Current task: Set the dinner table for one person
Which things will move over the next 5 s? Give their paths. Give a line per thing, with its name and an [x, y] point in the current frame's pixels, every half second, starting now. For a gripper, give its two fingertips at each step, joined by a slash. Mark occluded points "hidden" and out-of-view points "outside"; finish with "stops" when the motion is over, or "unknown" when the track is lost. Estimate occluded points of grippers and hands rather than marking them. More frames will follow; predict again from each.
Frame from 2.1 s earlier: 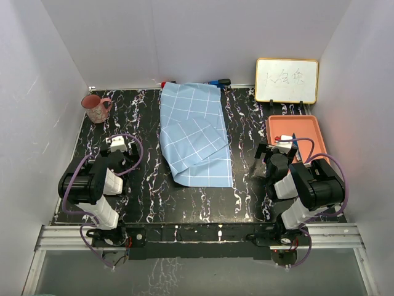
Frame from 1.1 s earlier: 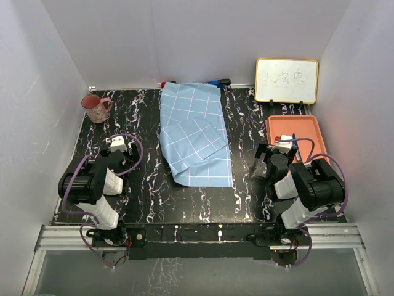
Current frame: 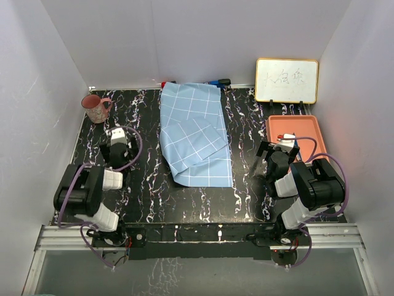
robot's left gripper: [110, 149]/[131, 144] [121, 129]/[142, 124] [174, 117]/[194, 119] [189, 136]/[208, 143] [197, 140]/[216, 145] [207, 138]/[228, 142] [209, 140]/[229, 144] [208, 140]/[227, 144] [207, 140]/[223, 144] [212, 142]/[216, 143] [213, 141]/[215, 141]
robot's right gripper: [266, 142]/[288, 148] [262, 111]/[285, 117] [245, 117]/[267, 121] [240, 127]/[262, 131] [238, 131]/[259, 134] [236, 133]/[256, 136] [237, 134]/[258, 137] [238, 133]/[259, 137] [237, 133]/[258, 137] stops

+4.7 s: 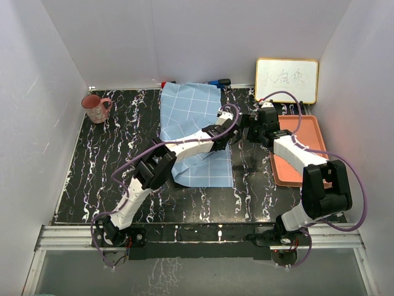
robot's left gripper: [213, 143]/[214, 143] [209, 138]/[222, 141] [213, 139]/[229, 142] [215, 142]/[229, 144] [217, 142]/[224, 144] [220, 143]/[221, 143] [214, 143]/[215, 144] stops
robot's right gripper: [237, 134]/[257, 137] [234, 137]/[254, 140] [234, 137]/[254, 140] [237, 135]/[258, 138] [237, 135]/[258, 137] [237, 135]/[258, 137] [232, 136]/[252, 138] [224, 140]/[241, 142] [219, 139]/[233, 142] [216, 141]/[229, 144] [215, 143]/[227, 146]

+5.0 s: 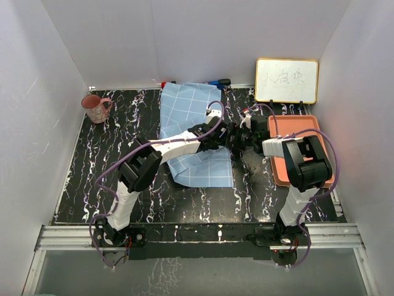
robot's left gripper: [209, 143]/[213, 144] [207, 140]/[212, 141] [205, 142]/[210, 143] [204, 142]/[210, 142] [202, 141]/[208, 142] [191, 128]/[197, 129] [174, 121]/[181, 121] [171, 122]/[180, 121] [169, 125]/[183, 124] [162, 119]/[178, 115] [167, 127]/[184, 124]
robot's right gripper: [215, 143]/[226, 145] [215, 143]/[223, 145] [216, 143]/[223, 145] [217, 146]/[220, 147] [217, 143]/[218, 143] [208, 138]/[209, 138] [171, 147]/[172, 147] [166, 152]/[169, 152] [169, 154]/[174, 154] [160, 130]/[164, 129] [177, 99]/[180, 100]

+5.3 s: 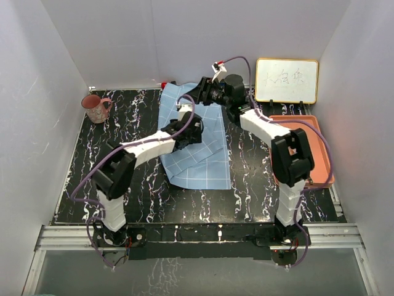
blue checked cloth: [193, 138] [193, 138] [193, 138] [193, 138] [193, 138] [189, 139] [186, 141] [185, 141] stops
robot's left gripper: [181, 137]/[196, 136] [202, 139]/[217, 139] [211, 141]/[226, 142] [206, 143]/[219, 145] [210, 144]/[216, 145] [205, 147]/[206, 148] [182, 130]/[183, 130] [170, 140]/[171, 140] [157, 140]/[158, 140] [153, 145]/[155, 145] [150, 147]/[151, 147]
robot's right gripper: [184, 95]/[191, 95] [204, 101]/[213, 102] [214, 106]/[223, 107] [215, 109]/[223, 110] [216, 111]/[224, 111] [214, 113]/[222, 113] [216, 120]/[224, 121] [210, 113]/[217, 114] [216, 107]/[223, 110] [215, 106]/[222, 109] [217, 104]/[224, 107]

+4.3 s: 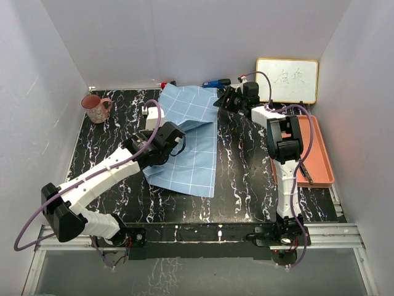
blue checked cloth: [185, 142] [184, 143] [184, 144] [183, 144] [184, 144] [184, 144] [184, 144] [183, 144] [182, 144] [180, 145] [178, 148]
robot's left gripper: [154, 144]/[155, 144] [151, 146]/[152, 146] [150, 147]/[151, 146] [149, 147]/[150, 147] [150, 148]/[152, 148] [151, 148]/[152, 148] [148, 142]/[150, 142] [143, 141]/[145, 141] [135, 141]/[136, 141] [139, 144]/[140, 143] [126, 146]/[127, 146]
robot's right gripper: [215, 104]/[222, 107] [216, 105]/[223, 108] [216, 103]/[222, 106] [216, 105]/[218, 107] [216, 107]/[216, 107] [211, 110]/[212, 110] [216, 79]/[217, 79] [222, 88]/[226, 89] [219, 109]/[226, 112] [215, 109]/[222, 112] [209, 108]/[215, 111]

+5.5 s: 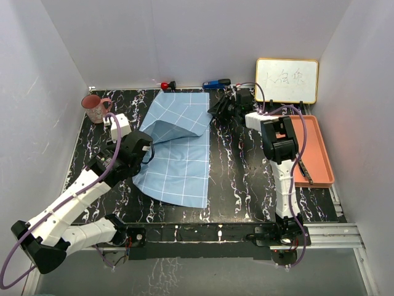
robot's left gripper: [125, 148]/[126, 148] [128, 148]/[129, 147] [123, 148]/[125, 148] [121, 149]/[122, 149] [117, 151]/[118, 151] [118, 151]/[119, 151] [117, 154]/[118, 154] [121, 155]/[122, 155] [127, 155]/[128, 155] stops
robot's right gripper: [208, 112]/[213, 115] [208, 122]/[213, 126] [208, 126]/[214, 130] [207, 123]/[212, 128] [205, 120]/[210, 124] [204, 121]/[206, 124] [203, 123]/[204, 123] [199, 119]/[199, 120] [192, 119]/[194, 123] [191, 123]/[195, 125] [195, 124]/[202, 127]

